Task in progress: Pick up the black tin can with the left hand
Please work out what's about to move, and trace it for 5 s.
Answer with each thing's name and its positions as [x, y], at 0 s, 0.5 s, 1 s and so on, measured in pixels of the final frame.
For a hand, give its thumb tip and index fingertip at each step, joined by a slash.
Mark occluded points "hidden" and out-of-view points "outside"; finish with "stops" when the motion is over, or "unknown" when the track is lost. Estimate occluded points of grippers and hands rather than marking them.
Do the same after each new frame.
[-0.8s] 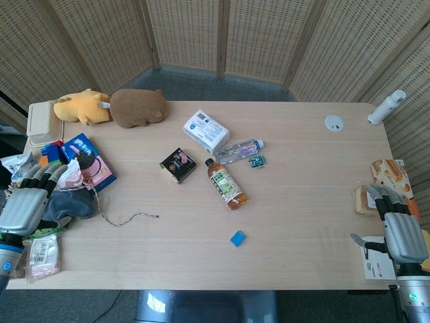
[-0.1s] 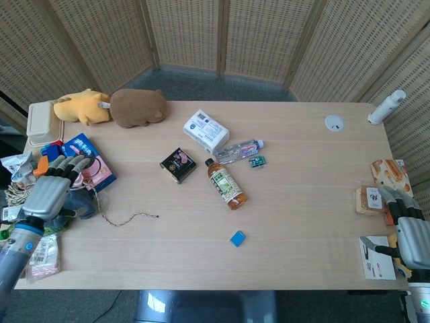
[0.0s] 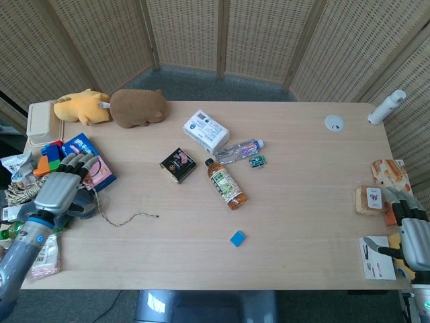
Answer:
black tin can: [178, 166] [178, 166] [178, 166] [178, 166] [178, 166] [176, 167] [176, 169] [177, 171] [175, 162] [168, 146] [159, 129]
left robot hand: [94, 206]/[97, 157] [138, 194]/[150, 152] [166, 186]/[181, 148] [181, 186]/[198, 149] [179, 185]/[195, 149] [175, 186]/[190, 148] [177, 186]/[191, 148] [181, 186]/[192, 151] [180, 178]/[188, 142] [174, 164]/[181, 123] [167, 147]/[172, 101]
right robot hand: [364, 238]/[384, 189] [390, 245]/[415, 196] [409, 250]/[429, 201] outside outside outside outside outside outside [411, 253]/[429, 203] [403, 251]/[429, 201]

